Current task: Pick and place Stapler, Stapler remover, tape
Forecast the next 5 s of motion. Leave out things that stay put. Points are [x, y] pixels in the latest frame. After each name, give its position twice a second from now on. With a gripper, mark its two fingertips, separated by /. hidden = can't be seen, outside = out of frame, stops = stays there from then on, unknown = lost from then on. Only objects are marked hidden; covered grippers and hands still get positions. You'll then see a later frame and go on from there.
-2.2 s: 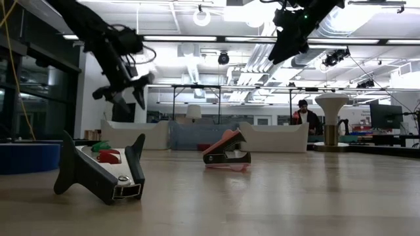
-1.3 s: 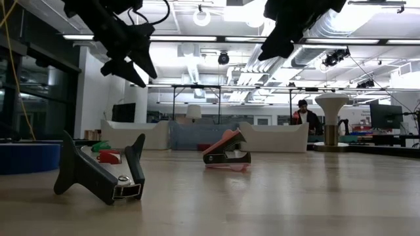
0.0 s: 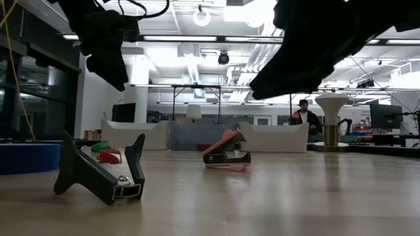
pink staple remover: [227, 152] [227, 152] [227, 152] [227, 152] [222, 148] [215, 138] [211, 105] [209, 58] [217, 22] hidden hidden
robot's left gripper: [123, 88]/[126, 80] [122, 88]/[125, 80] [122, 88]/[125, 80] [122, 88]/[125, 80] [122, 88]/[125, 80] [119, 89]/[122, 82] [120, 83]/[123, 75] [127, 58]/[133, 48] [153, 34]/[160, 20] [178, 16]/outside outside
robot's right gripper: [252, 91]/[253, 99] [237, 133]/[242, 137] [221, 149]/[231, 150] [221, 152]/[228, 153] [221, 149]/[223, 150] [215, 145]/[215, 145] [204, 97]/[204, 98] [208, 57]/[208, 57] [216, 20]/[216, 20] outside outside

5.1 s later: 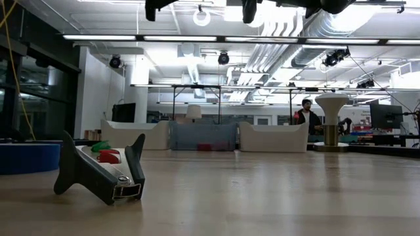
pink staple remover: hidden hidden hidden hidden [212, 0] [211, 0] [210, 0] [209, 1] [204, 5] [195, 25] [174, 64]
robot's left gripper: outside outside outside outside outside outside outside outside outside [193, 20]/[195, 18] [169, 66]/[171, 66]
robot's right gripper: outside outside outside outside outside outside outside outside outside [220, 9]/[217, 17] [233, 29]/[231, 35]

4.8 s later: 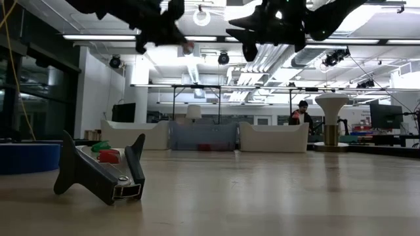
pink staple remover: [188, 47] [154, 90] [149, 115] [148, 126] hidden hidden hidden hidden hidden hidden hidden
robot's left gripper: [184, 45]/[185, 43] [152, 86]/[154, 85] [143, 118]/[145, 117] [144, 125]/[147, 123] [149, 119]/[155, 115] [156, 96]/[162, 91] [148, 66]/[153, 61] [141, 51]/[148, 47] [140, 44]/[146, 39] [129, 43]/[133, 38] [125, 44]/[129, 39]
robot's right gripper: [229, 22]/[226, 29] [235, 33]/[233, 39] [232, 41]/[232, 47] [232, 50]/[233, 55] [232, 50]/[233, 56] [232, 45]/[232, 51] [244, 38]/[244, 45] [270, 55]/[268, 61] [305, 61]/[302, 68] [391, 45]/[376, 69] outside

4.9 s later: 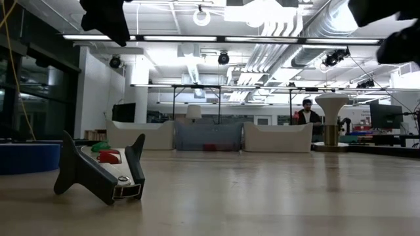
small yellow stapler: hidden hidden hidden hidden hidden [339, 98] [275, 68] [216, 37] [219, 21] [225, 17] [225, 13]
robot's left gripper: [125, 45]/[129, 40] [126, 44]/[129, 39] [126, 44]/[129, 38] [126, 44]/[129, 38] [126, 44]/[129, 38] [126, 44]/[129, 38] [142, 35]/[145, 29] [163, 27]/[167, 21] [193, 12]/[196, 5] [209, 15]/[214, 6] [216, 20]/[223, 9]
robot's right gripper: outside outside outside outside outside outside [265, 72]/[265, 76] [211, 36]/[211, 39] [217, 20]/[216, 23] [223, 21]/[222, 24] [221, 17]/[220, 19]

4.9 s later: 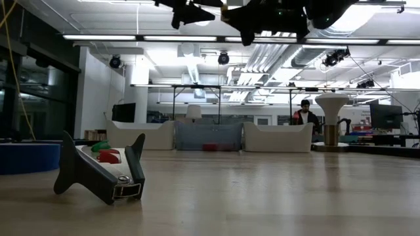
small yellow stapler: [225, 13] [224, 14] [220, 13] [220, 13] [219, 13] [219, 13] [219, 14] [220, 16] [220, 23] [220, 21] [219, 17]
robot's left gripper: [214, 19]/[222, 7] [216, 20]/[224, 9] [216, 20]/[224, 9] [219, 17]/[224, 8] [220, 16]/[223, 9] [220, 16]/[223, 9] [220, 17]/[223, 11] [220, 17]/[223, 10] [221, 12]/[223, 8] [220, 14]/[223, 7] [218, 17]/[223, 7]
robot's right gripper: [222, 15]/[221, 17] [221, 15]/[220, 18] [216, 13]/[215, 16] [215, 13]/[215, 16] [216, 14]/[215, 17] [216, 16]/[215, 18] [216, 20]/[215, 23] [217, 21]/[216, 24] [218, 25]/[217, 28] [217, 22]/[216, 25] [217, 17]/[216, 19]

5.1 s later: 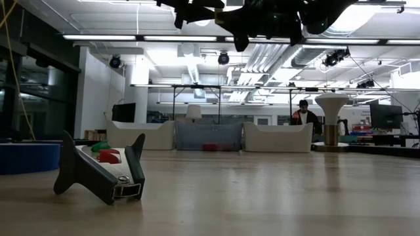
small yellow stapler: [219, 16] [219, 16] [220, 16] [220, 18] [209, 31] [198, 69] [196, 98] [196, 112] [193, 119] [190, 122] [190, 127]
robot's left gripper: [218, 17]/[223, 8] [218, 18]/[223, 10] [220, 15]/[221, 13] [219, 16]/[221, 14] [208, 31]/[210, 29] [200, 68]/[202, 67] [195, 105]/[198, 104] [196, 115]/[198, 114] [189, 121]/[193, 120] [187, 122]/[191, 120] [187, 128]/[191, 127]
robot's right gripper: [217, 16]/[216, 19] [217, 15]/[216, 18] [217, 17]/[216, 19] [217, 15]/[215, 21] [226, 43]/[225, 50] [238, 49]/[237, 55] [252, 54]/[252, 59] [271, 52]/[271, 57] stops

